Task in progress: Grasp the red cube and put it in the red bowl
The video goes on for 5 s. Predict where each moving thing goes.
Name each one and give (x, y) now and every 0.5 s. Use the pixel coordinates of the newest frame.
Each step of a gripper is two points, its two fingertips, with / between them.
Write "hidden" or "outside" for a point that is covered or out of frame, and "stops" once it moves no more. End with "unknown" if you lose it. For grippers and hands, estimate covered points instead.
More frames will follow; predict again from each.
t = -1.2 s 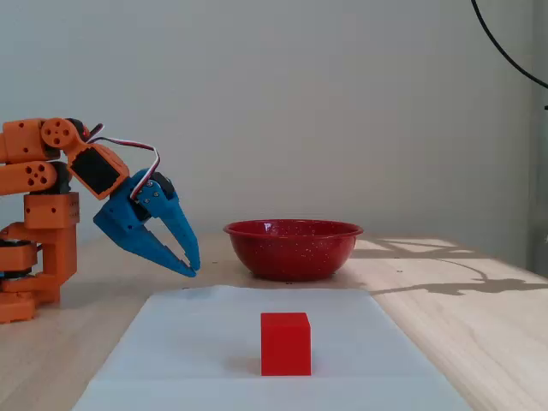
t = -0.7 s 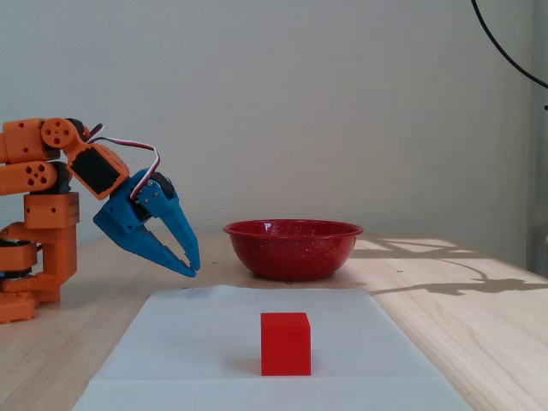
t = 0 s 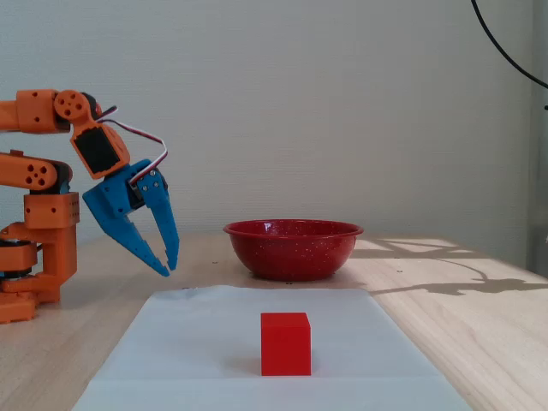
red cube: (286, 344) (286, 344) (286, 344) (286, 344) (286, 344) (286, 344) (285, 344) (285, 344) (284, 344) (281, 304) (309, 190)
blue gripper: (167, 274)/(172, 268) (168, 236)/(175, 231) (203, 235)/(220, 232) (239, 235)/(265, 232) (240, 286)/(345, 262) (234, 330)/(385, 281) (237, 348)/(376, 303) (242, 357)/(349, 331) (246, 366)/(321, 358) (252, 325)/(313, 323) (287, 212)/(340, 200)

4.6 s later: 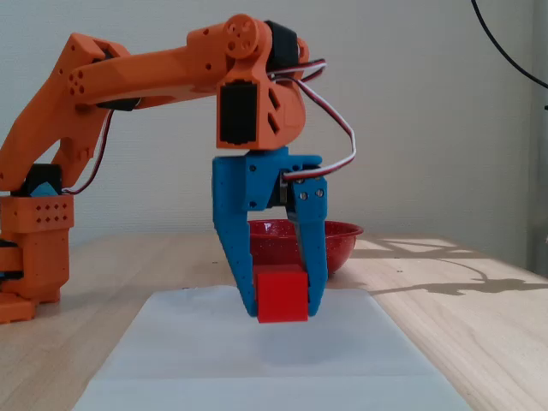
red cube: (281, 294) (316, 164) (314, 118) (281, 169) hidden hidden hidden hidden hidden hidden hidden
blue gripper: (253, 314)/(312, 313) (295, 186)/(348, 172) (302, 137)/(338, 120) (271, 182)/(301, 172) (270, 196)/(300, 182) (266, 177)/(282, 167) (241, 154)/(246, 148) (231, 167)/(234, 160) (240, 196)/(241, 188) (235, 230)/(235, 223) (193, 277)/(196, 271)

